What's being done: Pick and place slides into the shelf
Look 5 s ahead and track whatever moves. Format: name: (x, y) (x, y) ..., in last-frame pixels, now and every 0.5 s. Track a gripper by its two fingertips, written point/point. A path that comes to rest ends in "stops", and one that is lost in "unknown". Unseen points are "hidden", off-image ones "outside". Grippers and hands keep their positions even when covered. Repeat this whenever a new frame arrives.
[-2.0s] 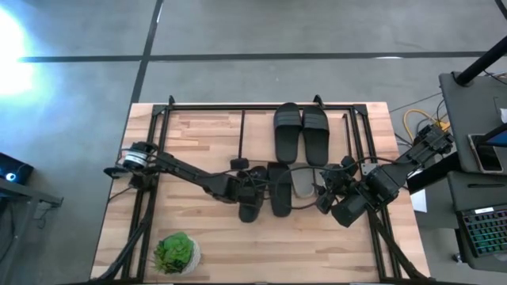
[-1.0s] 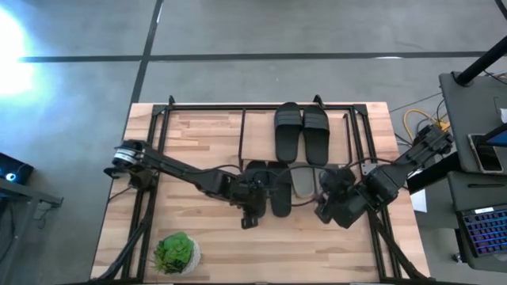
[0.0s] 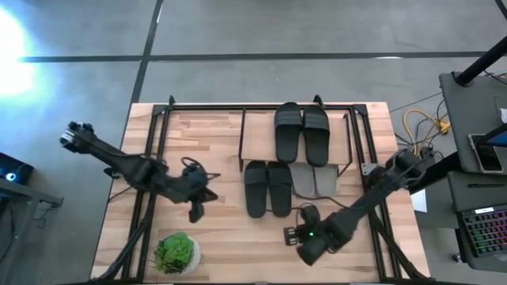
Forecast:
small black slide: (256, 189) (256, 189) (256, 189) (256, 189) (256, 189) (255, 186) (253, 169) stops
small black slide: (280, 189) (280, 189) (280, 188) (278, 173) (277, 172) (277, 172) (277, 172) (277, 172) (277, 172) (277, 169) (276, 165)
robot's left gripper: (217, 197)/(217, 197) (205, 189)/(205, 189) (206, 185)/(206, 185) (206, 186)/(206, 186) (207, 185)/(207, 185) (207, 185)/(207, 185) (207, 186)/(207, 186) (209, 188)/(209, 188) stops
robot's right gripper: (298, 233)/(298, 233) (287, 224)/(287, 224) (283, 217)/(283, 217) (275, 208)/(275, 208) (262, 227)/(262, 227) (254, 214)/(254, 214) (247, 196)/(247, 195) (268, 220)/(269, 220) (282, 211)/(282, 211) (281, 196)/(281, 196) (279, 193)/(279, 193)

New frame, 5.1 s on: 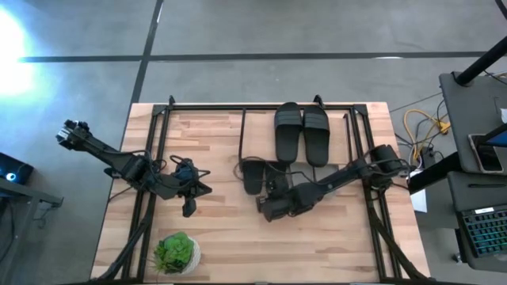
small black slide: (253, 167) (253, 167) (253, 167) (253, 163) (253, 155) stops
small black slide: (276, 164) (276, 164) (276, 164) (276, 164) (276, 164) (276, 164) (276, 164) (276, 164) (274, 157) (273, 152) (273, 152)
robot's right gripper: (271, 196)/(271, 196) (243, 209)/(243, 208) (251, 200)/(251, 200) (248, 190)/(248, 190) (246, 178)/(246, 178) (245, 187)/(245, 187) (273, 211)/(274, 211) (272, 199)/(272, 199) (272, 187)/(272, 186) (270, 178)/(270, 178) (279, 200)/(279, 200)

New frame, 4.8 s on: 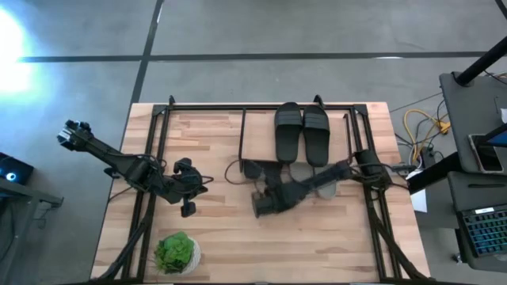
gray slide: (301, 170) (301, 170) (301, 168) (300, 162) (299, 157) stops
gray slide: (325, 171) (325, 171) (325, 171) (325, 171) (325, 171) (325, 171) (325, 171) (325, 169) (323, 158) stops
robot's right gripper: (270, 189)/(270, 189) (296, 211)/(297, 211) (301, 204)/(301, 204) (303, 198)/(303, 198) (299, 185)/(299, 185) (292, 183)/(293, 183) (311, 204)/(311, 204) (325, 206)/(326, 206) (328, 189)/(328, 189) (319, 183)/(319, 183) (335, 211)/(336, 211)

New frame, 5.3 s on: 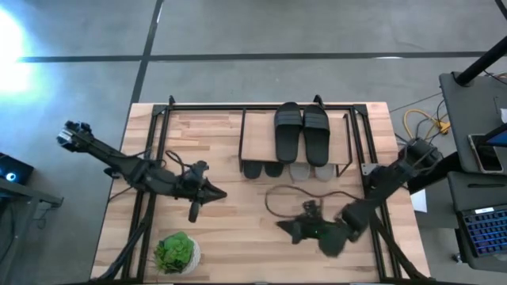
robot's left gripper: (225, 193)/(225, 193) (224, 172)/(224, 172) (226, 153)/(226, 153) (218, 155)/(218, 155) (200, 155)/(200, 155) (199, 158)/(199, 158) (199, 157)/(199, 157) stops
robot's right gripper: (280, 223)/(280, 223) (270, 178)/(270, 178) (321, 159)/(321, 159) (335, 156)/(335, 156) (340, 149)/(340, 149) (338, 172)/(337, 172) (334, 181)/(334, 181) (325, 189)/(324, 189) (339, 204)/(339, 204) (328, 198)/(328, 197) (325, 192)/(325, 192)

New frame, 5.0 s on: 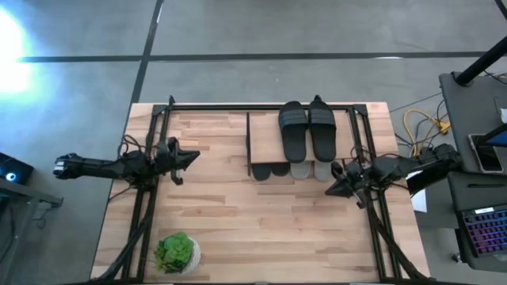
robot's left gripper: (201, 154)/(201, 154) (222, 172)/(222, 172) (249, 175)/(249, 175) (252, 162)/(252, 162) (251, 158)/(251, 158) (247, 179)/(247, 179) (246, 177)/(246, 177) (243, 177)/(243, 177) (242, 182)/(242, 182) (240, 184)/(240, 184) (239, 177)/(239, 177)
robot's right gripper: (325, 192)/(325, 192) (328, 198)/(328, 198) (328, 198)/(328, 198) (329, 197)/(329, 197) (329, 197)/(329, 197) (339, 204)/(339, 204) (346, 192)/(345, 192) (311, 224)/(311, 223) (293, 230)/(293, 229) (312, 220)/(312, 220) (329, 185)/(329, 185)

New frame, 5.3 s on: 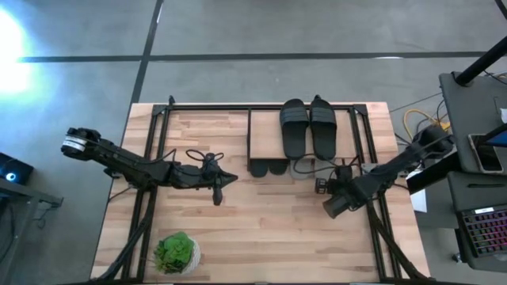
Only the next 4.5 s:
robot's left gripper: (239, 177)/(239, 177) (239, 177)/(239, 177) (239, 177)/(239, 177) (239, 177)/(239, 177) (239, 177)/(239, 177) (240, 178)/(240, 178) (243, 172)/(243, 172) (243, 169)/(243, 169) (242, 161)/(242, 161) (227, 143)/(227, 143)
robot's right gripper: (328, 183)/(329, 183) (321, 186)/(321, 186) (324, 184)/(324, 184) (327, 178)/(327, 178) (313, 195)/(313, 195) (297, 199)/(297, 199) (286, 204)/(286, 204) (309, 179)/(309, 179) (319, 177)/(319, 176) (322, 180)/(322, 180)

